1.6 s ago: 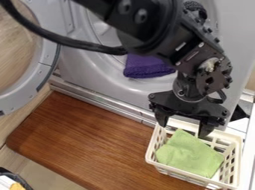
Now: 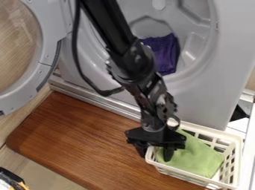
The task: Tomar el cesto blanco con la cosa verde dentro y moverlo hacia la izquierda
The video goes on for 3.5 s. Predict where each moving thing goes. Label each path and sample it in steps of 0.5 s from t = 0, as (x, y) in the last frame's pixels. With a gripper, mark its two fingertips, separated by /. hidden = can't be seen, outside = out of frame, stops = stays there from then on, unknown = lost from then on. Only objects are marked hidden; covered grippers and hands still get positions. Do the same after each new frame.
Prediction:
white plastic basket: (194, 155) (197, 155) (192, 152) (169, 144) (142, 133) (115, 123) (107, 124) (103, 127)
green cloth: (189, 154) (190, 154) (182, 151) (160, 142) (135, 133) (111, 124) (104, 125) (102, 128)
black robot gripper: (143, 157)/(167, 161) (149, 158)/(162, 160) (145, 154)/(155, 156) (124, 145)/(133, 147) (100, 136)/(108, 139) (75, 127)/(83, 131) (65, 127)/(81, 128) (58, 130)/(84, 127)

